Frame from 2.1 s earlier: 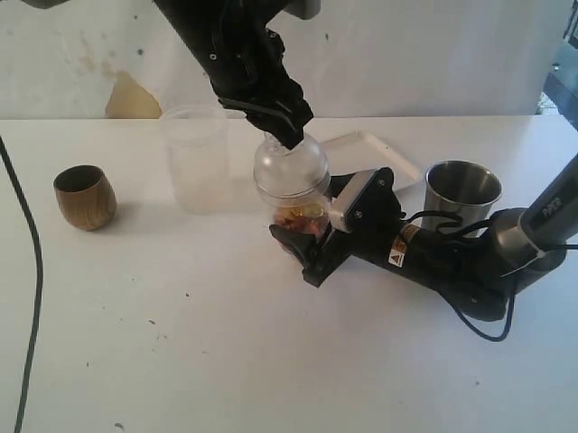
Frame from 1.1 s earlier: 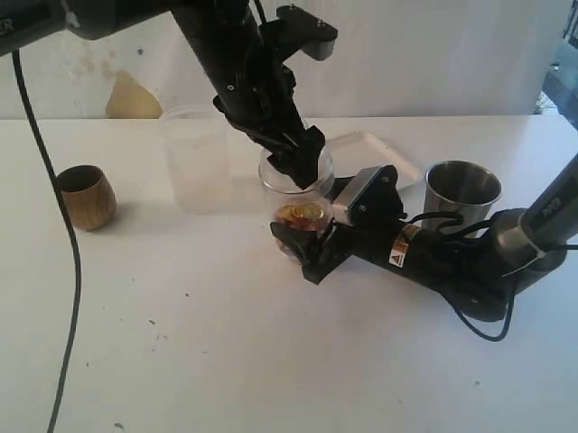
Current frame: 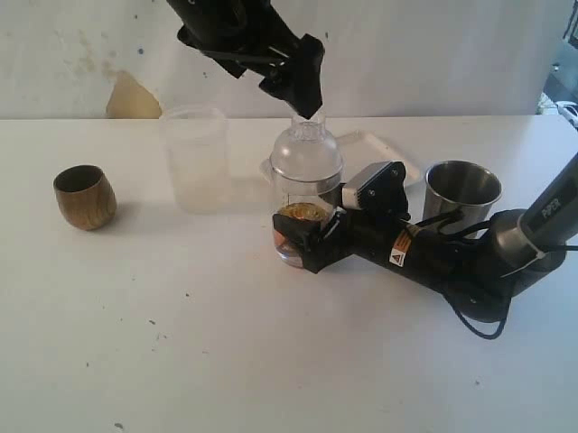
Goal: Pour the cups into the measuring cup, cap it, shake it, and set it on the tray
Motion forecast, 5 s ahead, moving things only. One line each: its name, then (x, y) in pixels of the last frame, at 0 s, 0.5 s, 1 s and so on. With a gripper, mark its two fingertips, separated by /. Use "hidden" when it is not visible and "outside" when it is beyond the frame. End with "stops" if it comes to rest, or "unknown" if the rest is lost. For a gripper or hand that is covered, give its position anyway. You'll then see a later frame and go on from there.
robot's left gripper: (266, 71)/(333, 113) (253, 54)/(324, 96) (249, 53)/(320, 94) (148, 24)/(227, 55) outside/(60, 119) outside/(16, 262) outside outside outside stops

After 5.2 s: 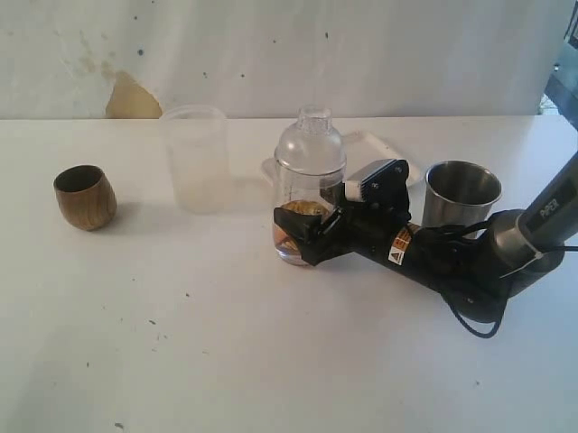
clear shaker measuring cup: (306, 210) (305, 212) (302, 214) (300, 211) (298, 204) (294, 190) (284, 150) (276, 153) (268, 167) (252, 178) (222, 184)
clear domed shaker lid: (311, 143) (308, 147) (303, 151) (300, 147) (297, 140) (292, 124) (280, 69) (269, 69) (259, 83) (239, 94) (204, 101)
robot's right gripper: (277, 213)/(319, 189) (276, 213)/(319, 188) (270, 205)/(320, 173) (256, 206)/(307, 175) (258, 200)/(300, 174) (250, 167)/(294, 136) (195, 166)/(238, 122) (184, 189)/(223, 140) (166, 204)/(208, 152) (147, 213)/(190, 157) (151, 216)/(194, 162)

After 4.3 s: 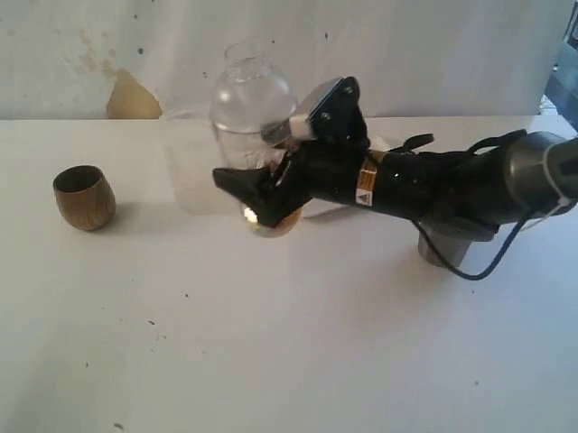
clear shaker measuring cup: (264, 176) (234, 182) (230, 173) (265, 144) (300, 115) (312, 99) (303, 82) (289, 83) (280, 73) (276, 62) (273, 59)
clear domed shaker lid: (253, 91) (218, 98) (207, 96) (234, 79) (260, 61) (255, 72) (250, 69) (231, 81) (224, 79) (219, 82) (214, 84)
robot's right gripper: (212, 176)/(254, 135) (200, 185)/(243, 144) (197, 187)/(239, 145) (216, 148)/(260, 105) (261, 123)/(299, 78) (285, 119)/(306, 66) (289, 104)/(300, 48) (275, 113)/(281, 56) (273, 106)/(270, 49) (267, 93)/(257, 36) (262, 87)/(248, 31)

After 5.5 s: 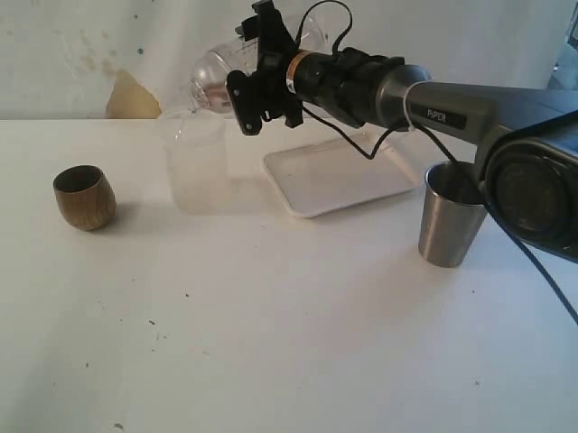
clear shaker measuring cup: (271, 53) (280, 54) (281, 51) (278, 46) (275, 42) (272, 37) (271, 35) (269, 30) (266, 24) (264, 20) (264, 19)
clear domed shaker lid: (213, 83) (224, 80) (226, 81) (224, 79) (222, 77) (220, 77) (222, 76) (221, 73) (219, 67) stops
robot's right gripper: (259, 83)/(243, 27) (272, 81)/(257, 25) (274, 80)/(255, 26) (270, 75)/(250, 21) (266, 71)/(245, 17) (264, 65)/(240, 13) (265, 63)/(240, 12) (264, 60)/(239, 10) (261, 53)/(235, 3) (262, 42)/outside (263, 41)/outside

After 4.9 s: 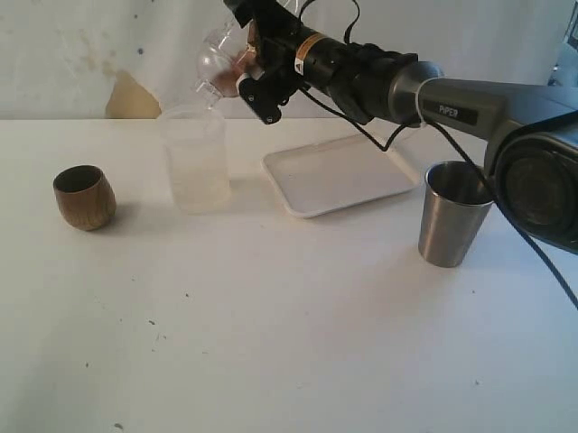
clear shaker measuring cup: (264, 19) (264, 19) (263, 17) (263, 17) (263, 17) (263, 17) (264, 24) (266, 40) (273, 22) (314, 39) (351, 50)
clear domed shaker lid: (219, 67) (219, 67) (219, 65) (219, 65) (219, 65) (219, 65) (218, 67) (216, 73) (226, 38) hidden hidden
robot's right gripper: (263, 41)/outside (263, 41)/outside (261, 39)/outside (261, 39)/outside (261, 39)/outside (261, 39)/outside (261, 39)/outside (260, 61)/(235, 13) (258, 60)/(275, 3) (286, 39)/(336, 14) (315, 39)/(366, 24)

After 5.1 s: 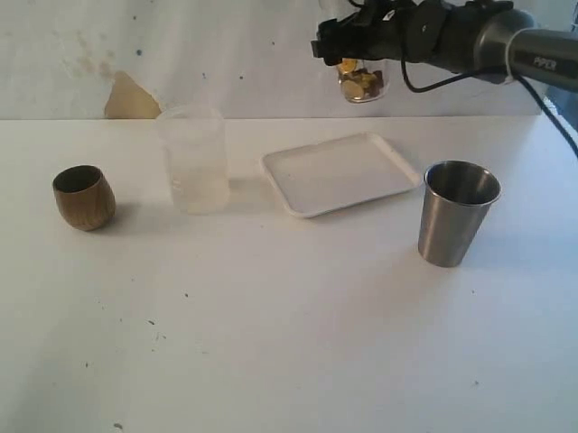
clear shaker measuring cup: (359, 51) (344, 48) (345, 88) (299, 120) (286, 167) (274, 214) (272, 219) (275, 203) (288, 144) (297, 148) (304, 155)
clear domed shaker lid: hidden hidden (341, 14) (306, 24) (290, 84) (273, 144) (272, 152) (277, 136) (293, 77) (300, 84) (308, 95)
robot's right gripper: (322, 41)/(373, 27) (321, 31)/(377, 30) (299, 72)/(359, 67) (247, 100)/(303, 82) (256, 183)/(296, 153) (243, 213)/(278, 179) (234, 214)/(270, 181) (234, 206)/(270, 172) (247, 121)/(292, 95) (270, 128)/(315, 113) (271, 139)/(316, 124)

